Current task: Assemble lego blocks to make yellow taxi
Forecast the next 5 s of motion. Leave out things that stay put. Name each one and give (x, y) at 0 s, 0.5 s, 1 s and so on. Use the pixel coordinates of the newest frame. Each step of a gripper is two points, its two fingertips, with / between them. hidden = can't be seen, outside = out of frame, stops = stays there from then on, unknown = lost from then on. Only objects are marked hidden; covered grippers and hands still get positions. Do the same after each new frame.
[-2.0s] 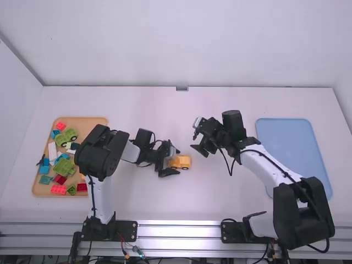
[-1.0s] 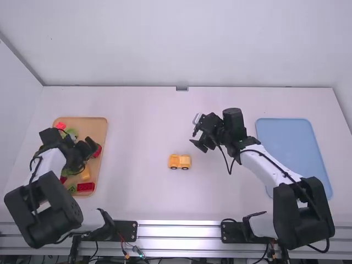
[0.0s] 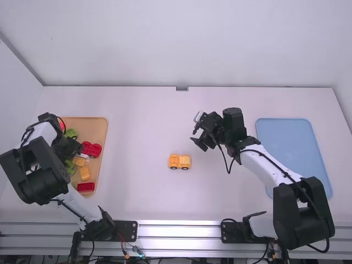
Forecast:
light yellow square brick: (79, 161) (79, 161) (79, 161) (79, 162) (78, 163) (78, 163) (79, 162) hidden hidden (169, 129) (169, 129)
red wheeled car base: (91, 150) (91, 150) (91, 149) (91, 148) (92, 145) (92, 143) (93, 142) stops
long white piece: (79, 155) (79, 156) (79, 156) (80, 154) (81, 151) (82, 150) stops
robot's left gripper: (69, 166)/(79, 155) (68, 166)/(79, 153) (72, 169)/(81, 158) (74, 170)/(83, 159) (74, 168)/(86, 157) (77, 165)/(84, 161) (84, 162)/(88, 158) (116, 127)/(120, 127) (164, 126)/(165, 132) (171, 129)/(172, 134) (172, 129)/(172, 134)
robot's right gripper: (191, 138)/(203, 118) (192, 137)/(203, 118) (194, 137)/(206, 118) (194, 137)/(206, 118) (194, 137)/(206, 118) (194, 137)/(206, 118) (192, 134)/(204, 115) (181, 124)/(192, 104) (177, 132)/(177, 115) (172, 135)/(169, 122) (169, 133)/(167, 124)

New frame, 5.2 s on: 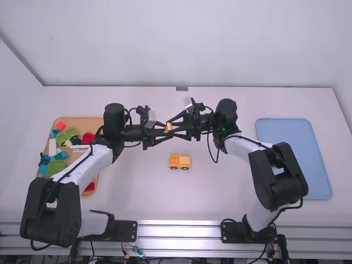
light yellow square brick: (168, 129) (169, 131) (177, 133) (185, 134) hidden (157, 158) (159, 160) stops
robot's left gripper: (172, 129)/(172, 134) (171, 124)/(173, 140) (153, 121)/(167, 134) (123, 114)/(145, 118) (96, 114)/(122, 110) (71, 139)/(99, 130) (61, 145)/(89, 132) (61, 146)/(89, 133) (61, 146)/(89, 133) (78, 137)/(107, 132) (137, 125)/(151, 144)
robot's right gripper: (169, 132)/(167, 124) (168, 131)/(167, 125) (180, 123)/(183, 120) (182, 130)/(187, 127) (171, 138)/(174, 132) (154, 149)/(156, 144) (153, 163)/(154, 157) (153, 162)/(154, 156) (151, 169)/(156, 150) (151, 143)/(158, 124) (176, 136)/(189, 116)

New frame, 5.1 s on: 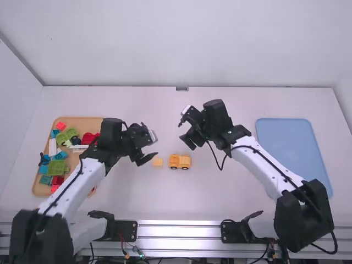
light yellow square brick: (158, 162) (158, 162) (158, 162) (158, 162) (158, 162) (158, 162) (157, 156) (168, 157) (172, 157) (173, 158) (174, 159)
robot's left gripper: (147, 131)/(157, 152) (162, 146)/(162, 167) (158, 151)/(158, 170) (159, 157)/(159, 170) (159, 159)/(159, 167) (159, 160)/(159, 166) (159, 154)/(158, 159) (169, 152)/(169, 159) (173, 155)/(173, 161) stops
robot's right gripper: (180, 137)/(194, 119) (188, 151)/(198, 131) (192, 153)/(201, 133) (191, 152)/(200, 132) (192, 153)/(200, 134) (190, 160)/(197, 139) (186, 164)/(192, 144) (182, 169)/(186, 149) (180, 172)/(183, 152) (178, 170)/(180, 153) (178, 167)/(179, 156)

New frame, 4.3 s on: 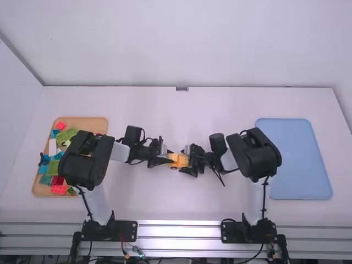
robot's left gripper: (174, 154)/(173, 160) (174, 155)/(173, 161) (176, 157)/(176, 163) (177, 153)/(176, 168) (173, 151)/(174, 151) (178, 161)/(178, 161) (177, 160)/(177, 162) (147, 109)/(158, 124) (123, 116)/(138, 119) (99, 149)/(119, 140) (66, 168)/(87, 155)
robot's right gripper: (179, 170)/(181, 152) (178, 167)/(179, 156) (179, 168)/(180, 156) (178, 169)/(179, 157) (178, 169)/(179, 157) (178, 169)/(179, 157) (179, 169)/(179, 157) (178, 169)/(178, 155) (183, 173)/(186, 154) (197, 159)/(203, 138) (196, 149)/(203, 128)

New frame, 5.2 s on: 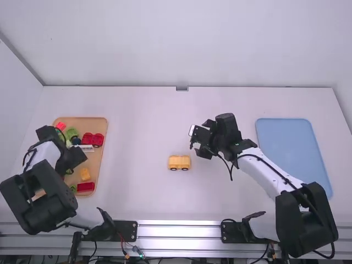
orange-yellow sloped brick: (85, 173) (85, 173) (85, 173) (85, 174) (103, 167) (124, 159) (146, 151) (150, 156) (153, 162) stops
robot's left gripper: (66, 172)/(83, 160) (77, 172)/(91, 163) (78, 176)/(91, 168) (80, 175)/(90, 170) (81, 173)/(87, 170) (101, 141)/(107, 141) (145, 149)/(146, 155) (151, 160)/(150, 165) (152, 159)/(152, 167) (156, 155)/(151, 174) (147, 145)/(147, 165)

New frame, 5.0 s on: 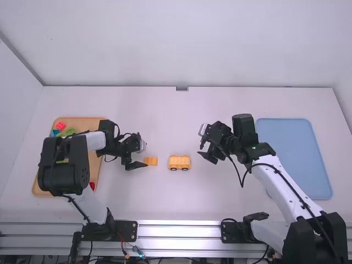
orange-yellow sloped brick: (151, 161) (151, 161) (151, 161) (151, 161) (152, 160) (161, 156) (168, 158) (174, 158) (176, 159) stops
robot's left gripper: (147, 145)/(147, 165) (150, 150)/(150, 171) (152, 156)/(152, 169) (151, 158)/(151, 165) (152, 158)/(152, 164) (161, 152)/(161, 159) (170, 157)/(169, 163) (174, 156)/(174, 162) (177, 157)/(177, 163) stops
robot's right gripper: (199, 152)/(207, 129) (199, 152)/(207, 129) (196, 153)/(203, 130) (197, 153)/(204, 130) (196, 154)/(202, 130) (189, 169)/(189, 146) (183, 171)/(185, 149) (180, 172)/(181, 151) (177, 173)/(178, 154) (177, 169)/(178, 157) (177, 169)/(178, 157)

